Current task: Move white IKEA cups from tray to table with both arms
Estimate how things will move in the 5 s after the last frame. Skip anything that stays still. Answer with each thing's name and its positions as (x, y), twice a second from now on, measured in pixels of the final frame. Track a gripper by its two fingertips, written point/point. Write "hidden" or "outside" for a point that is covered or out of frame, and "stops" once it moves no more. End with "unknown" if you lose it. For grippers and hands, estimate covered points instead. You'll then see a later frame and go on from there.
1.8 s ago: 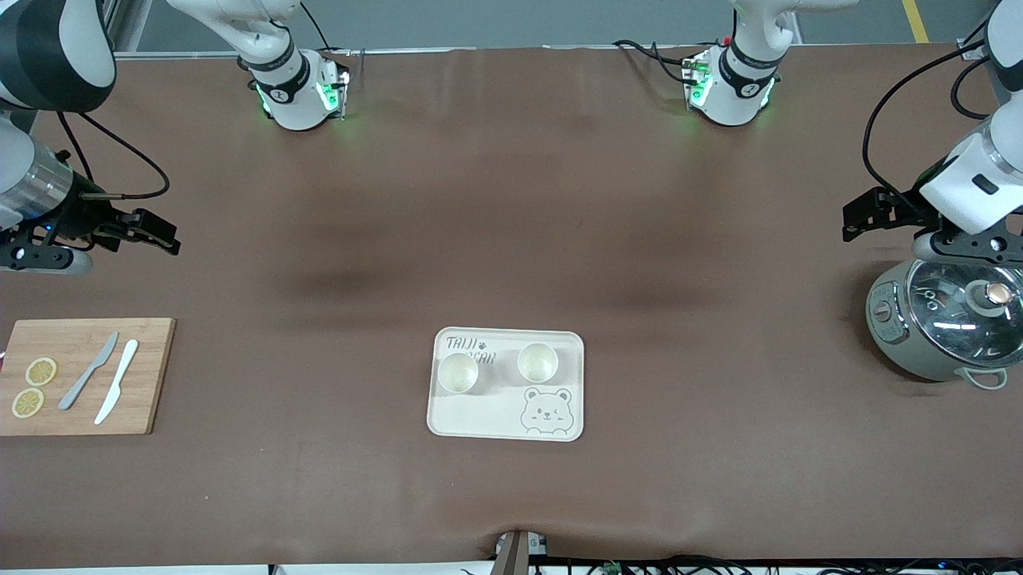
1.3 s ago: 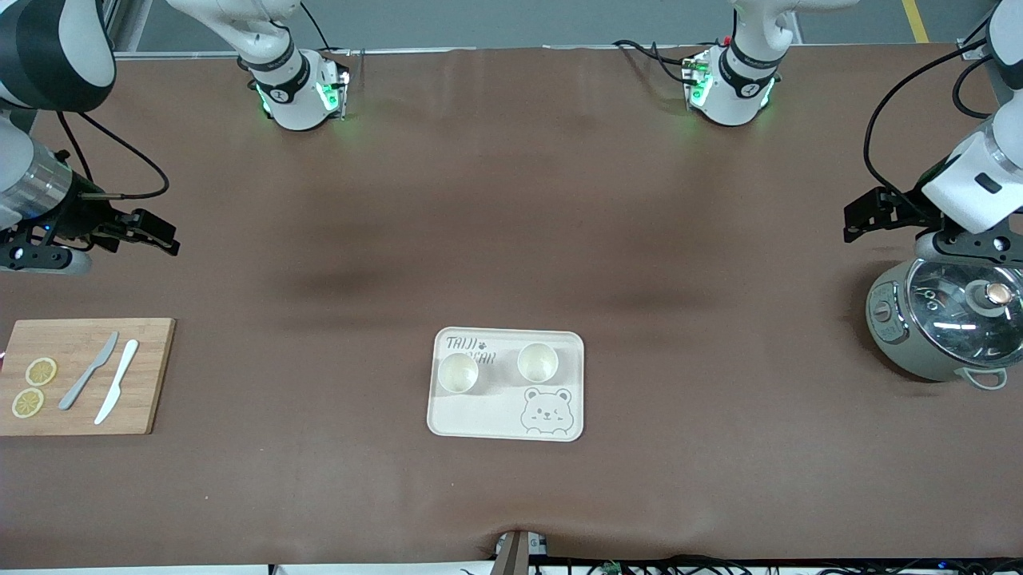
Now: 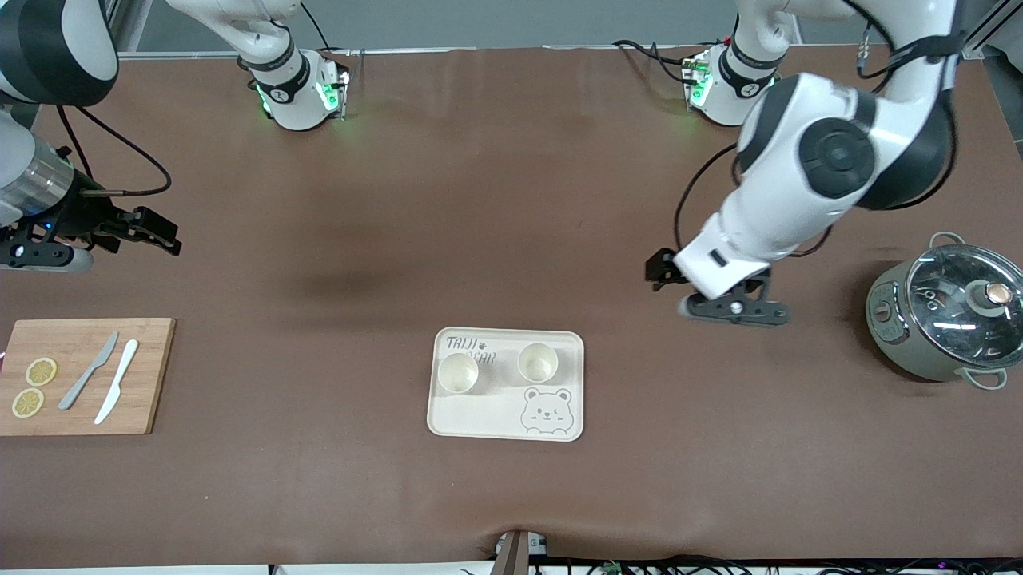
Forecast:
robot's left gripper: (653, 287)/(710, 293) (589, 308)/(643, 314) (554, 337)/(604, 343) (545, 353)/(594, 358) (538, 363)/(584, 369) (537, 363)/(582, 368) (534, 362)/(578, 366) (539, 365)/(571, 367) (552, 368)/(554, 368) (551, 369)/(553, 369) (558, 357)/(560, 357)

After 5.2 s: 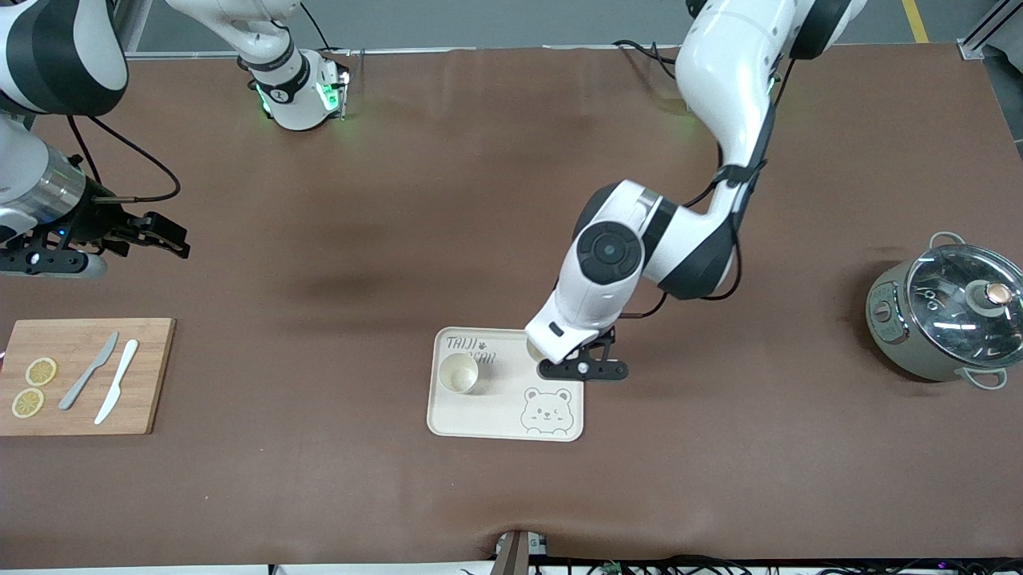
white cup: (547, 343) (579, 307) (616, 300) (658, 294) (699, 287) (717, 276) (747, 270) (758, 272) (768, 273) stops
robot's left gripper: (566, 348)/(567, 348) (604, 312)/(606, 312) (637, 306)/(639, 307) (676, 300)/(678, 301) (718, 295)/(720, 296) (734, 285)/(735, 285) (765, 279)/(766, 279) (779, 277)/(781, 277) (797, 279)/(799, 280) (793, 283)/(795, 284) (790, 284)/(791, 285)
robot's right gripper: (130, 251)/(186, 253) (136, 254)/(191, 255) (199, 252)/(252, 261) (273, 283)/(317, 304) (354, 309)/(394, 337) (387, 322)/(420, 355) (395, 330)/(423, 367) (418, 327)/(444, 363) (421, 331)/(450, 365) (422, 339)/(452, 371) (417, 342)/(448, 373)

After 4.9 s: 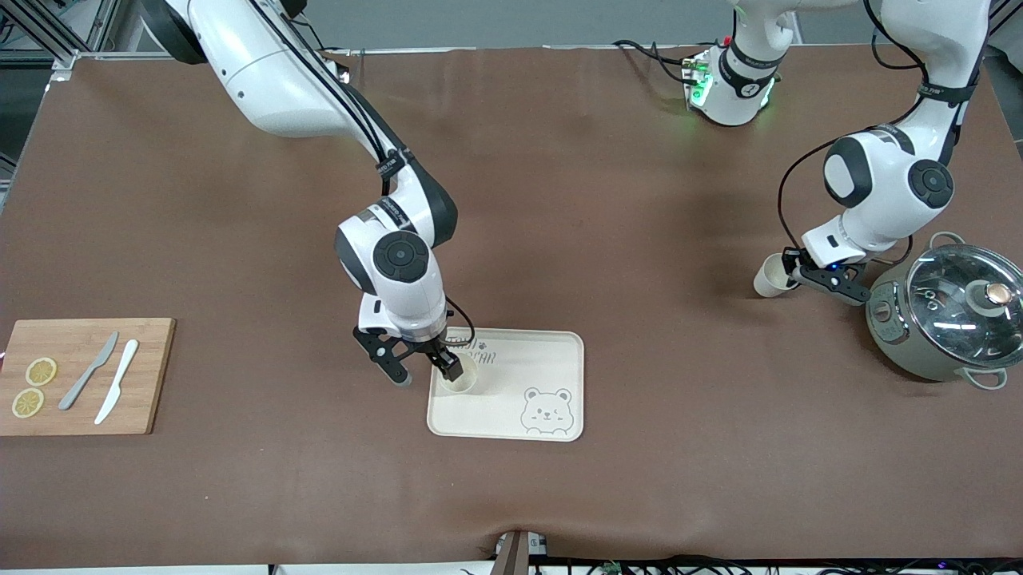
white cup: (459, 374) (459, 374) (459, 374) (459, 374) (459, 374) (452, 375) (451, 375) (452, 374) (417, 363) (342, 339) (259, 313)
robot's left gripper: (790, 284)/(791, 285) (786, 284)/(788, 285) (775, 284)/(777, 285) (771, 287)/(777, 289) (759, 281)/(793, 296) (758, 279)/(798, 297) (765, 282)/(806, 300) (773, 275)/(816, 294) (789, 276)/(834, 295) (808, 275)/(860, 290) (813, 263)/(870, 273)
robot's right gripper: (417, 342)/(447, 373) (418, 343)/(447, 374) (421, 345)/(450, 375) (423, 346)/(452, 376) (430, 352)/(449, 371) (437, 358)/(445, 366) (440, 363)/(441, 364) (441, 363)/(442, 364) (435, 356)/(436, 357) (366, 333)/(367, 334) (214, 307)/(216, 307)

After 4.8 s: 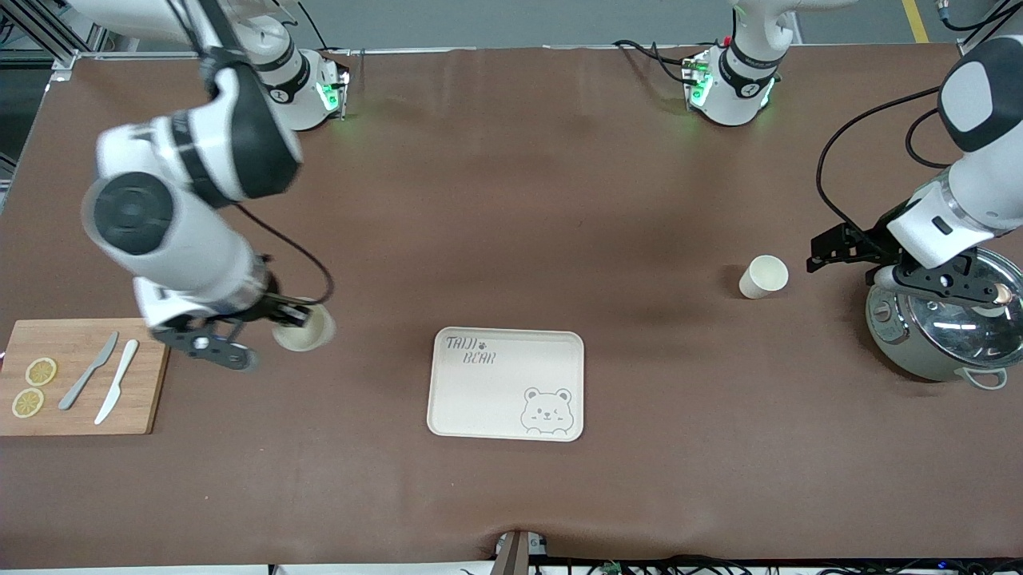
white cup: (304, 327) (213, 297) (191, 291) (220, 304) (249, 316) (265, 325) (273, 332) stops
robot's left gripper: (810, 268)/(864, 280) (822, 257)/(879, 264) (814, 246)/(873, 252) (826, 246)/(887, 251) (835, 247)/(902, 251) (825, 245)/(891, 249) (823, 244)/(889, 248) (821, 244)/(887, 248) stops
robot's right gripper: (289, 319)/(291, 320) (161, 287)/(163, 288) (175, 290)/(176, 290) (211, 299)/(213, 299) (234, 314)/(236, 314) (255, 330)/(256, 330) (259, 335)/(261, 335) (257, 336)/(265, 336) (237, 332)/(273, 334) (152, 273)/(202, 276) (75, 235)/(136, 236)

